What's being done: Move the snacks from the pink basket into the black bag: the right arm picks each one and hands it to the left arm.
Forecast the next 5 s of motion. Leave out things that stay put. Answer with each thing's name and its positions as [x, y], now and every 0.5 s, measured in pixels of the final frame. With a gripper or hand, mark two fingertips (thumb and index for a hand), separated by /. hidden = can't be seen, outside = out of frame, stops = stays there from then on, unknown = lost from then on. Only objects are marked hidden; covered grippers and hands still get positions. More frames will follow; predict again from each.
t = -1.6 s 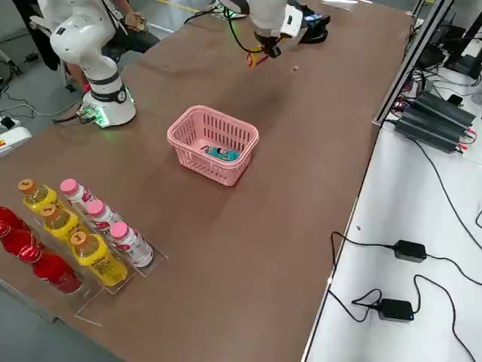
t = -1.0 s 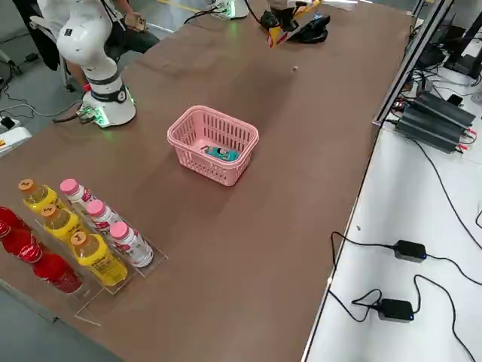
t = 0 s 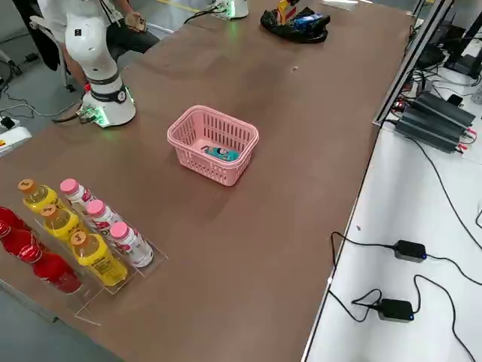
yellow and red snack packet: [285, 9] [285, 7] [284, 6] [283, 4] [282, 3] [286, 3] [291, 2] [296, 2] [299, 4] [303, 6] [302, 11]
robot's left gripper: outside outside outside outside outside outside outside outside outside outside [312, 3]/outside
robot's right gripper: [292, 4]/outside [292, 0]/outside outside outside outside outside outside [292, 9]/outside [277, 30]/[274, 11] [257, 38]/[262, 25] [246, 58]/[255, 45]

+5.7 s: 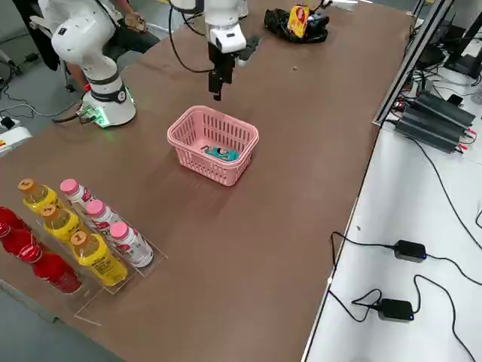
yellow and red snack packet: [298, 21] [291, 28] stops
human hand on the right: [143, 20]/[139, 30] [143, 20]/[139, 30] [143, 20]/[139, 30] [143, 20]/[139, 30] [143, 20]/[139, 30] [142, 22]/[138, 31] [140, 21]/[136, 30] [137, 17]/[133, 25] [136, 16]/[132, 22] outside outside
robot's left gripper: [315, 8]/outside outside outside outside outside stops
robot's right gripper: [218, 99]/[228, 84] [211, 123]/[220, 107] [212, 133]/[220, 116] [213, 140]/[221, 124] [215, 149]/[221, 132] [214, 155]/[221, 139] [215, 160]/[221, 144] [217, 161]/[222, 147] [218, 161]/[222, 147] [219, 163]/[223, 149] [220, 167]/[224, 151]

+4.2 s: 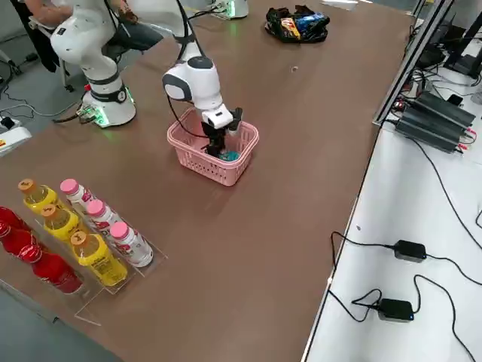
teal snack packet: [221, 154] [221, 154] [221, 154] [222, 153] [222, 152] [221, 150] [220, 147] [220, 141] [227, 125] [233, 109] [242, 87]
robot's right gripper: [218, 163]/[223, 149] [220, 163]/[224, 149] [221, 167]/[225, 152] [224, 164]/[227, 154] [225, 160]/[226, 153] [224, 158]/[225, 152] [222, 156]/[223, 149] [224, 150]/[225, 143] [231, 137]/[232, 129] [235, 119]/[237, 112] [244, 96]/[247, 89]

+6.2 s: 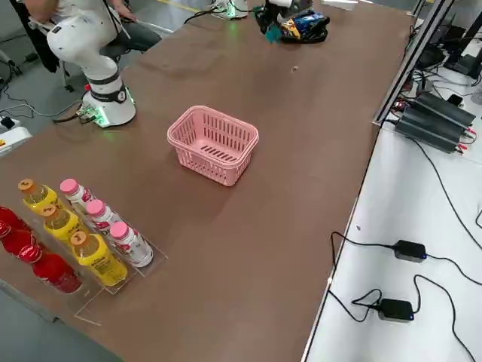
teal snack packet: [267, 24] [274, 12] hidden hidden hidden hidden hidden hidden hidden hidden hidden
human hand on the left: outside outside outside outside outside outside outside [74, 69]/[70, 74] [72, 72]/[69, 79] [70, 77]/[67, 85] [65, 87]/[62, 94]
human hand on the right: [133, 16]/[136, 22] [134, 18]/[135, 25] [139, 17]/[138, 24] [145, 15]/[143, 22] [151, 13]/[148, 20] outside outside outside outside outside outside
robot's right gripper: [263, 31]/[270, 28] [267, 12]/[274, 10] [278, 1]/[285, 1] outside outside outside outside outside outside outside outside

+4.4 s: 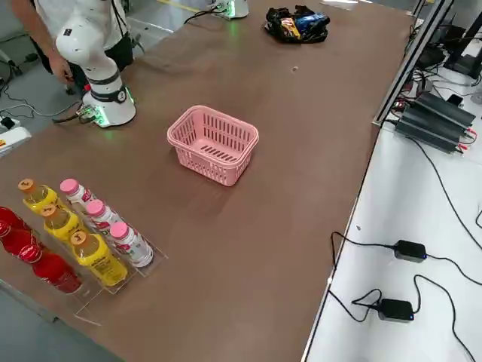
human hand on the left: [72, 75]/[69, 83] [66, 85]/[63, 92] [50, 81]/[48, 89] [48, 81]/[46, 89] [50, 83]/[47, 90] [42, 69]/[38, 75] [31, 52]/[27, 57] [25, 40]/[22, 44] [26, 37]/[29, 42] [26, 35]/[33, 41] [27, 35]/[34, 40]
robot's left gripper: outside outside outside outside outside [310, 2]/outside outside outside outside outside outside
robot's right gripper: outside outside outside [282, 11]/[303, 3] [282, 25]/[298, 14] [287, 47]/[299, 33] [285, 61]/[294, 47] [272, 72]/[279, 57] [256, 70]/[266, 56] [235, 49]/[248, 37] [224, 36]/[238, 24]

